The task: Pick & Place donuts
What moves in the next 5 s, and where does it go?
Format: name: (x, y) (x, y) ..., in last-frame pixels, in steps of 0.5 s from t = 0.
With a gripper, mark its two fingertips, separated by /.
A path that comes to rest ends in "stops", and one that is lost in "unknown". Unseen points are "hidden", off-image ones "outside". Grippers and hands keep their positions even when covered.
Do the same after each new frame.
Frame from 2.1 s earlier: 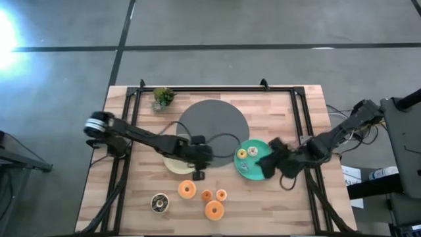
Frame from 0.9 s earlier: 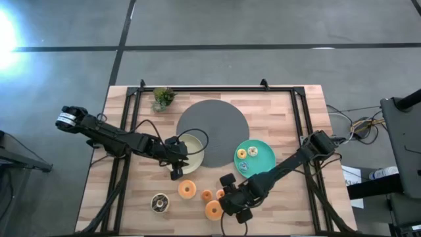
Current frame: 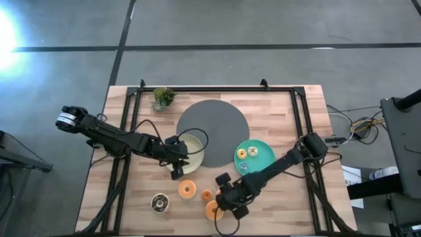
small pink-frosted donut: (221, 195) hidden hidden (218, 146) (218, 134) (216, 132) (216, 133) (218, 140) (231, 153) hidden hidden
robot's left gripper: (189, 159)/(190, 163) (189, 159)/(190, 163) (191, 159)/(191, 163) (202, 136)/(204, 139) (205, 132)/(210, 140) (214, 134)/(219, 142) (214, 133)/(216, 136) (214, 136)/(214, 136) (227, 155)/(227, 155) (246, 164)/(246, 164) (250, 169)/(250, 169)
robot's right gripper: (225, 202)/(222, 196) (224, 198)/(223, 197) (221, 188)/(221, 188) (222, 140)/(222, 140) (218, 131)/(218, 131) (217, 132)/(217, 132) (216, 133)/(217, 133) (229, 144)/(232, 143) (256, 131)/(261, 129) (259, 121)/(263, 119) (265, 117)/(269, 115)

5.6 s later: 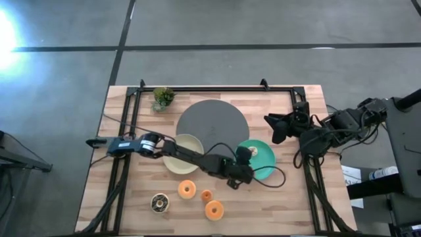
robot's left gripper: (250, 163)/(248, 168) (230, 164)/(229, 169) (199, 165)/(199, 170) (187, 169)/(187, 174) (181, 166)/(182, 171) (182, 163)/(182, 169) (182, 162)/(182, 168) (182, 160)/(182, 166) (182, 159)/(183, 164) (186, 157)/(187, 162) (195, 156)/(195, 161)
robot's right gripper: (265, 117)/(269, 115) (263, 137)/(266, 134) (241, 176)/(243, 172) (219, 197)/(219, 190) (204, 203)/(205, 197) (205, 201)/(205, 196) (204, 202)/(205, 197) (211, 192)/(212, 188) (212, 183)/(212, 183) (230, 168)/(230, 168) (251, 158)/(251, 158)

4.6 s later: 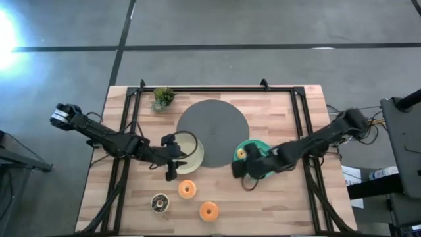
small pink-frosted donut: hidden hidden (251, 149) (254, 148) (255, 146) (255, 144) (254, 144) (261, 149) (268, 159) (266, 159) hidden
robot's left gripper: (187, 156)/(188, 162) (202, 157)/(201, 162) (242, 156)/(242, 161) (251, 146)/(254, 152) (252, 142)/(256, 150) (252, 141)/(256, 148) (251, 143)/(252, 146) (251, 145)/(251, 145) (252, 147)/(252, 148) (246, 149)/(247, 153) (239, 150)/(240, 154)
robot's right gripper: (234, 167)/(234, 167) (251, 156)/(252, 156) (253, 146)/(253, 146) (255, 144)/(255, 144) (255, 142)/(256, 142) (254, 139)/(254, 139) (253, 143)/(253, 143) (263, 145)/(264, 146) (260, 139)/(265, 142) (259, 149)/(265, 148) (258, 157)/(263, 154)

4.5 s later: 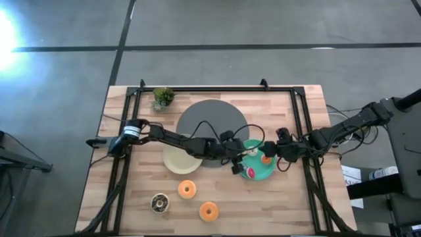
small pink-frosted donut: (266, 159) hidden (266, 159) hidden hidden hidden hidden hidden (245, 151) (245, 138) (242, 134)
robot's left gripper: (246, 149)/(247, 153) (239, 150)/(240, 154) (224, 142)/(226, 146) (220, 136)/(222, 140) (220, 138)/(221, 142) (222, 138)/(224, 142) (222, 138)/(223, 141) (222, 137)/(223, 140) (222, 137)/(223, 140) (231, 133)/(232, 137) (235, 135)/(238, 143)
robot's right gripper: (259, 149)/(265, 148) (258, 157)/(263, 154) (261, 164)/(267, 160) (263, 169)/(270, 163) (265, 169)/(271, 164) (263, 164)/(269, 159) (265, 164)/(269, 159) (263, 160)/(263, 159) (244, 156)/(244, 156) (245, 136)/(245, 136) (241, 134)/(241, 134)

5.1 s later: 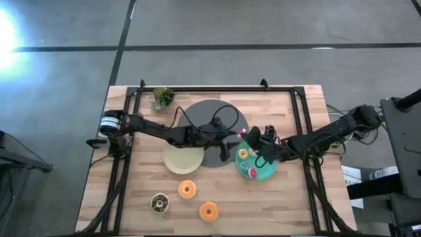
small pink-frosted donut: (241, 134) (240, 134) (239, 134) (238, 141) hidden hidden (258, 166) stops
robot's left gripper: (236, 133)/(239, 141) (236, 129)/(239, 137) (240, 131)/(241, 134) (238, 134)/(238, 134) (245, 159)/(245, 159) (254, 157)/(254, 160) (250, 156)/(248, 162) (249, 154)/(249, 160) (228, 146)/(228, 151) (218, 143)/(219, 149) (217, 144)/(218, 149)
robot's right gripper: (241, 134)/(241, 134) (240, 134)/(240, 134) (239, 135)/(239, 135) (242, 139)/(246, 142) (265, 127)/(272, 128) (267, 122)/(274, 123) (268, 123)/(275, 124) (268, 138)/(276, 137) (265, 174)/(270, 167) (261, 175)/(262, 168) (258, 175)/(258, 169)

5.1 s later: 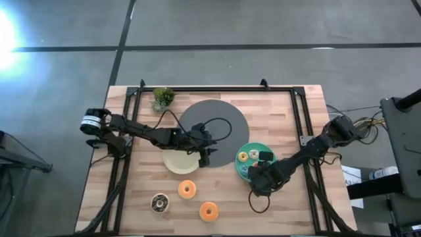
small pink-frosted donut: (258, 166) hidden hidden (252, 137) (249, 132) (249, 131) (249, 130) (249, 132) (248, 140) (248, 147) (248, 153)
robot's left gripper: (217, 144)/(218, 149) (217, 142)/(218, 147) (218, 142)/(219, 147) (236, 136)/(237, 141) (244, 133)/(246, 138) (245, 129)/(248, 134) (246, 130)/(248, 135) (244, 129)/(248, 136) (246, 129)/(249, 135) (246, 134)/(246, 134) (249, 156)/(249, 156)
robot's right gripper: (258, 174)/(258, 169) (257, 168)/(257, 168) (257, 162)/(257, 162) (253, 134)/(253, 134) (251, 132)/(251, 132) (251, 131)/(251, 131) (251, 130)/(251, 130) (251, 131)/(251, 131) (250, 132)/(250, 132) (254, 140)/(255, 140) (272, 122)/(276, 123)

